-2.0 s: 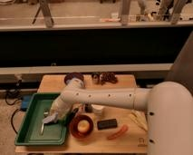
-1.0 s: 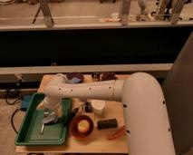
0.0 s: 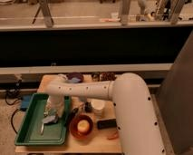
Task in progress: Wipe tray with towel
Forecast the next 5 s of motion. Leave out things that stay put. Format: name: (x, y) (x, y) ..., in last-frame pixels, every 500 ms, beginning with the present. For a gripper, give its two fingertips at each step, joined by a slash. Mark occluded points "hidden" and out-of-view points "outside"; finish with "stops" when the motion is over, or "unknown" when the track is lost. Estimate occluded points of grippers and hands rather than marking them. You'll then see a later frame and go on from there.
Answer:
small grey-blue towel: (50, 119) (50, 119) (49, 119) (50, 119) (52, 118) (53, 116) (51, 117) (46, 120) (49, 128) (53, 131) (53, 125)
robot's right gripper: (59, 117)/(44, 112) (60, 117)/(45, 113) (58, 116)/(48, 114) (57, 117)/(49, 115) (56, 117)/(51, 116) (58, 113)/(57, 113) (57, 110)/(56, 109) (49, 115)/(48, 115) (52, 125)/(51, 125) (58, 128)/(57, 128) (58, 121)/(57, 121)

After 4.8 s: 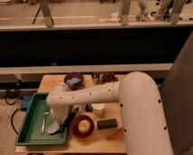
small grey-blue towel: (54, 128) (52, 119) (50, 113) (50, 114) (50, 121) (50, 130) (50, 135) (49, 129) (51, 118) (52, 111) (52, 112)
robot's right gripper: (58, 124)/(57, 124) (57, 116)/(55, 115) (54, 108)/(53, 108) (54, 108)/(53, 108) (56, 118)/(55, 118) (57, 127)/(55, 127) (55, 133)/(53, 133) (54, 125)/(52, 125) (55, 114)/(53, 114) (57, 106)/(56, 106) (56, 107)/(55, 107)

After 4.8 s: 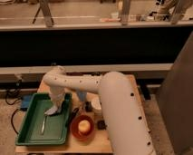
small grey-blue towel: (52, 111) (52, 115) (52, 125) (53, 135) (51, 137) (48, 134) (50, 120) (53, 110) (52, 109) (53, 116) (53, 126)
robot's right gripper: (57, 106)/(56, 106) (56, 111)/(55, 111) (58, 121)/(57, 120) (58, 132)/(56, 131) (55, 134)/(54, 134) (51, 130)/(50, 130) (54, 116)/(53, 115) (56, 105)/(55, 104) (57, 104)/(56, 104) (56, 110)/(55, 110) (57, 122)/(56, 121)

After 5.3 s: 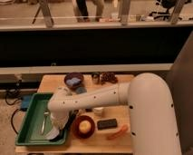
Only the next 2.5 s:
small grey-blue towel: (53, 134) (51, 139) (50, 136) (50, 127) (51, 116) (51, 111)
robot's right gripper: (57, 128)/(56, 128) (53, 139)/(52, 139) (53, 136)/(52, 136) (53, 123)/(52, 123) (54, 111)/(53, 111) (55, 106)/(54, 105)

